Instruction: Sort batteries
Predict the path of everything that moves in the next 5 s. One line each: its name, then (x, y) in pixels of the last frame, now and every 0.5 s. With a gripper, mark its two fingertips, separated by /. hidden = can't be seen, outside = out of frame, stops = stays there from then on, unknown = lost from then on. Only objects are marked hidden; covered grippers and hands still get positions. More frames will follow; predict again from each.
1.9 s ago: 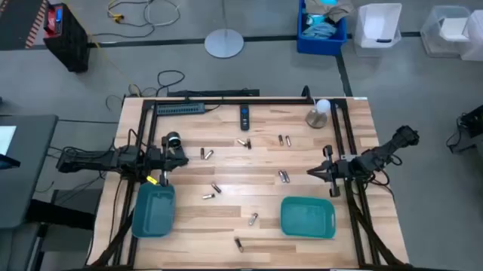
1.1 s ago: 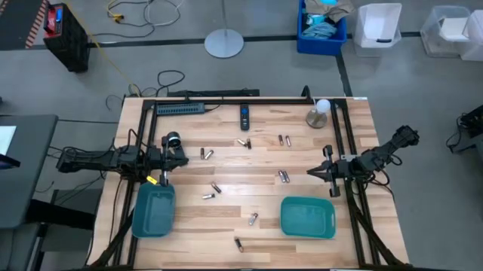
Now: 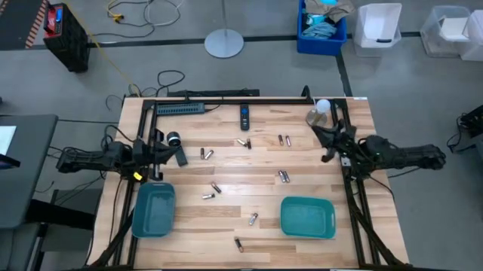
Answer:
robot's left gripper: (179, 149)/(179, 149) (182, 144)/(182, 144) (202, 132)/(202, 133) (215, 130)/(216, 134) stops
robot's right gripper: (311, 127)/(311, 126) (286, 121)/(287, 119) (267, 126)/(268, 124) (278, 134)/(282, 130) (285, 140)/(291, 138) (286, 139)/(294, 136) (284, 142)/(293, 138) (287, 142)/(292, 140) (289, 142)/(292, 141) (289, 141)/(291, 140) (274, 136)/(275, 135)

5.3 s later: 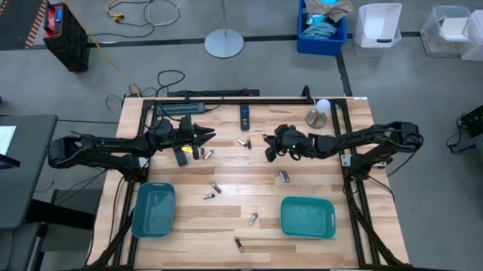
silver and black battery: (266, 136) (275, 161) (284, 186) (294, 212) (291, 215) (288, 218) stops
robot's left gripper: (215, 131)/(216, 134) (215, 132)/(216, 136) (217, 139)/(217, 142) (219, 150)/(219, 154) (218, 157)/(219, 161) (213, 168)/(213, 174) (215, 181)/(214, 188) (220, 186)/(218, 192) (217, 184)/(216, 190) (215, 183)/(214, 187) (216, 183)/(215, 185)
robot's right gripper: (264, 139)/(265, 138) (258, 156)/(259, 154) (263, 197)/(262, 194) (299, 214)/(299, 211) (302, 217)/(302, 209) (290, 212)/(288, 203) (276, 201)/(274, 190) stops

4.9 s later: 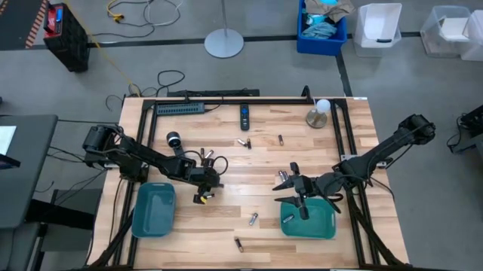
black and copper battery: (219, 185) (222, 183) (206, 184) (187, 187) hidden hidden (158, 202) stops
robot's left gripper: (215, 183)/(214, 185) (219, 181)/(219, 183) (203, 184)/(203, 186) (177, 189)/(178, 191) (155, 195)/(156, 198) (162, 191)/(165, 198) (197, 166)/(199, 172) (211, 162)/(212, 168) (218, 157)/(218, 163) stops
robot's right gripper: (274, 200)/(273, 190) (274, 200)/(273, 190) (274, 199)/(272, 189) (273, 197)/(272, 186) (270, 187)/(269, 177) (268, 172)/(269, 163) (276, 146)/(280, 140) (277, 139)/(283, 135) stops

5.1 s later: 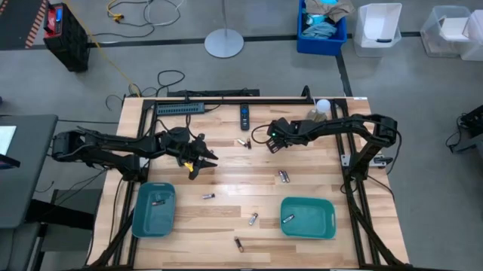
black and copper battery: hidden hidden hidden hidden hidden hidden (202, 177) (168, 193) (166, 191) (166, 194) (149, 211)
robot's left gripper: (218, 159)/(217, 165) (218, 159)/(217, 165) (218, 158)/(217, 164) (216, 156)/(215, 161) (210, 152)/(209, 158) (200, 149)/(200, 155) (186, 148)/(185, 154) (172, 148)/(170, 156) stops
robot's right gripper: (276, 139)/(284, 135) (275, 141)/(283, 137) (278, 142)/(281, 140) (276, 139)/(277, 138) (257, 140)/(258, 139) (235, 157)/(235, 156) (201, 180)/(202, 178) (166, 194)/(166, 193) (164, 193)/(165, 191) (165, 194)/(166, 189) (162, 195)/(162, 184)

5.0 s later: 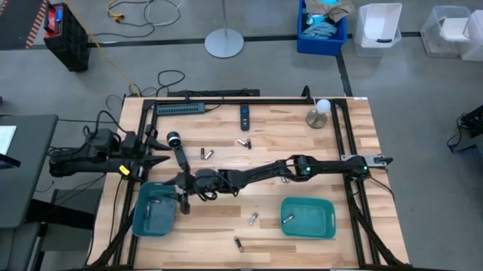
silver and black battery: hidden (208, 196) (208, 196) (208, 196) (208, 196) (208, 196) (208, 196) (208, 196) (221, 196) (242, 196) (263, 196)
robot's left gripper: (172, 150)/(170, 157) (174, 152)/(172, 159) (179, 154)/(177, 161) (202, 164)/(201, 170) (207, 189)/(206, 195) (207, 189)/(206, 199) (208, 192)/(208, 202) (207, 194)/(208, 200) (209, 196)/(209, 197) (227, 193)/(227, 195) (253, 191)/(253, 193)
robot's right gripper: (162, 195)/(162, 184) (166, 187)/(166, 180) (202, 174)/(204, 168) (245, 155)/(247, 149) (251, 146)/(254, 140) (251, 145)/(254, 139) (251, 142)/(254, 136) (252, 146)/(255, 140) (255, 152)/(258, 145) (260, 151)/(263, 144) (282, 147)/(285, 139)

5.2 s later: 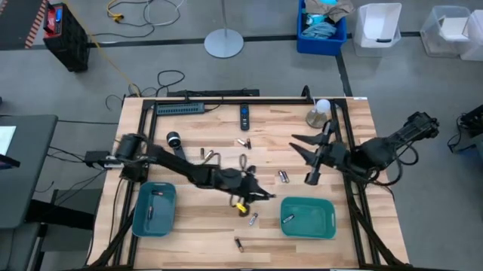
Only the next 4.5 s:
silver and black battery: (271, 196) (288, 208) (295, 209) stops
robot's left gripper: (269, 197)/(269, 199) (292, 211)/(292, 213) (296, 207)/(293, 217) (269, 203)/(267, 211) (240, 200)/(240, 209) (238, 187)/(239, 196) (220, 178)/(221, 187) (216, 175)/(217, 184) stops
robot's right gripper: (291, 143)/(294, 135) (297, 148)/(300, 140) (296, 150)/(299, 142) (297, 159)/(299, 151) (285, 167)/(287, 160) (258, 199)/(258, 192) (248, 218)/(247, 209) (255, 221)/(251, 211) (255, 225)/(252, 216) (258, 224)/(255, 215)

